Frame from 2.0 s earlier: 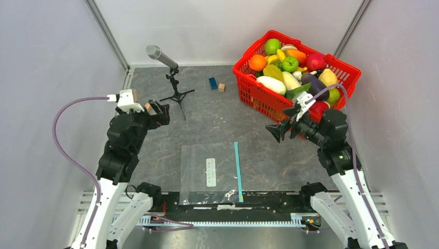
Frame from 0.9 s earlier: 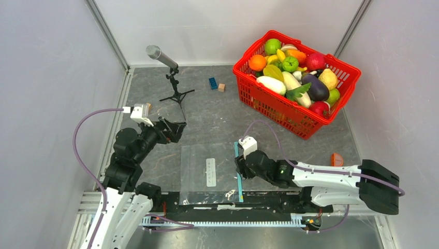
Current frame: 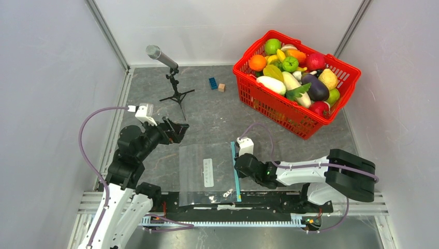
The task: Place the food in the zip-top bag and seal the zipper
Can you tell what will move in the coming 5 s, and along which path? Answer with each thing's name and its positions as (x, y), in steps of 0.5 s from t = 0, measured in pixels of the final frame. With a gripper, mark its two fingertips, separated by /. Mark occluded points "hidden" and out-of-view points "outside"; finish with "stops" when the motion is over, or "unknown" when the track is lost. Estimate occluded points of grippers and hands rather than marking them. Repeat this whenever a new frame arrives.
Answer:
clear zip-top bag with blue zipper: (209, 173) (208, 173) (208, 173) (207, 173) (206, 173) (207, 167) (209, 161) (211, 158) (213, 158) (215, 161) (215, 161)
robot's left gripper: (172, 124)/(188, 124) (183, 130)/(196, 132) (207, 154)/(219, 154) (206, 157)/(217, 157) (210, 155)/(220, 154) (213, 153)/(223, 153) (220, 148)/(230, 150) (222, 147)/(233, 149) (223, 149)/(230, 150) (225, 150)/(230, 151) (227, 151)/(227, 151)
robot's right gripper: (235, 166)/(236, 166) (230, 161)/(230, 161) (228, 164)/(228, 164) (235, 177)/(243, 172) (229, 178)/(230, 177) (232, 169)/(232, 169) (231, 162)/(231, 162) (232, 162)/(232, 162) (233, 161)/(233, 161) (231, 162)/(231, 162) (230, 163)/(230, 163)

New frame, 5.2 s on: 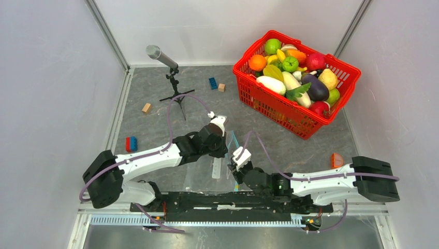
clear zip-top bag with blue zipper: (215, 162) (211, 156) (212, 153) (214, 149) (217, 145) (219, 141) (218, 139) (215, 138) stops
robot's left gripper: (227, 150)/(227, 150) (223, 146)/(223, 146) (220, 146)/(225, 147) (221, 146)/(230, 149) (220, 148)/(228, 151) (224, 151)/(224, 151) (211, 138)/(211, 138) (211, 143)/(211, 143) (213, 142)/(213, 142) (215, 143)/(215, 143) (217, 144)/(217, 144)
robot's right gripper: (228, 164)/(230, 162) (235, 154)/(244, 151) (233, 155)/(233, 155) (229, 151)/(229, 151) (230, 148)/(230, 148) (232, 145)/(232, 145) (241, 150)/(241, 150) (234, 145)/(235, 144) (233, 138)/(241, 133) (290, 73)/(305, 74) (318, 80)/(335, 84)

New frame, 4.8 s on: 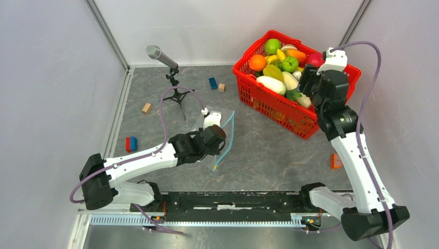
green bell pepper: (290, 64) (290, 64) (290, 64) (289, 63) (287, 63) (250, 117) (234, 134) (227, 137) (208, 145) (201, 148) (200, 149)
robot's left gripper: (216, 144)/(216, 144) (217, 144)/(217, 144) (217, 144)/(217, 144) (217, 144)/(217, 144) (217, 143)/(217, 143) (218, 143)/(218, 143) (220, 143)/(220, 143) (223, 143)/(223, 143) (218, 135)/(218, 135) stops
robot's right gripper: (303, 76)/(320, 79) (326, 81)/(342, 85) (290, 52)/(306, 51) (282, 67)/(294, 66) (288, 57)/(300, 55) (242, 134)/(248, 127) (228, 145)/(235, 138) (224, 139)/(234, 130) (225, 135)/(238, 122) (247, 110)/(267, 102) (268, 55)/(287, 52)

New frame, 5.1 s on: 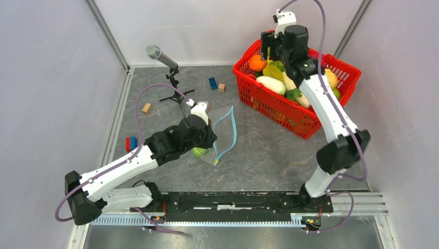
green bell pepper: (200, 149) (199, 149) (199, 149) (199, 149) (199, 149) (201, 150) (205, 153) (206, 157) stops
orange fruit: (257, 63) (259, 58) (261, 53) (259, 61) (239, 115) (227, 131) (220, 131) (208, 140) stops
robot's right gripper: (263, 48)/(281, 45) (252, 66)/(267, 59) (252, 65)/(264, 60) (258, 67)/(271, 60) (236, 129)/(244, 118) (223, 143)/(231, 131) (217, 133)/(229, 119) (217, 132)/(229, 115) (248, 91)/(269, 81) (277, 54)/(298, 49) (269, 42)/(288, 38)

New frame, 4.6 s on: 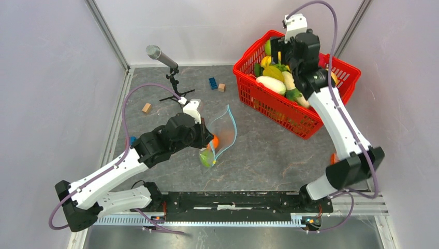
green apple: (273, 47) (273, 47) (273, 47) (273, 45) (273, 41) (265, 65) (245, 106) (229, 128) (225, 134) (220, 142) (218, 147)
robot's right gripper: (276, 49)/(297, 45) (268, 43)/(286, 39) (268, 48)/(284, 42) (267, 49)/(279, 44) (269, 38)/(283, 34) (266, 60)/(279, 54) (243, 117)/(250, 105) (227, 137)/(234, 126) (221, 129)/(232, 118) (219, 127)/(233, 113) (227, 130)/(243, 119)

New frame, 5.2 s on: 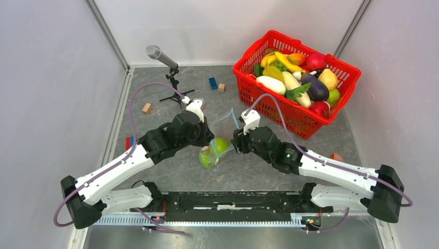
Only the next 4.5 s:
clear zip-top bag with blue zipper: (217, 140) (210, 133) (204, 140) (208, 143) (209, 144) stops
green bell pepper: (206, 159) hidden (189, 164) (197, 166) stops
orange fruit: (208, 145) (203, 129) (190, 145) (194, 148) hidden hidden hidden hidden hidden hidden
green apple: (219, 147) (207, 140) (200, 152) (208, 153) (209, 154) stops
yellow pear: (328, 78) (328, 78) (328, 78) (328, 78) hidden (328, 78) (328, 78) (326, 76) (281, 103) (236, 136)
robot's left gripper: (213, 136)/(213, 136) (204, 127)/(204, 127) (202, 133)/(202, 133) (206, 137)/(206, 137) (207, 138)/(207, 138) (207, 138)/(207, 138) (209, 138)/(209, 138) stops
robot's right gripper: (231, 140)/(240, 134) (222, 134)/(223, 133) (221, 134)/(232, 125) (269, 79)/(292, 75) (313, 61)/(337, 63) (325, 74)/(347, 78) (322, 76)/(337, 78) (321, 72)/(338, 72) (276, 103)/(285, 95) (232, 139)/(237, 127)

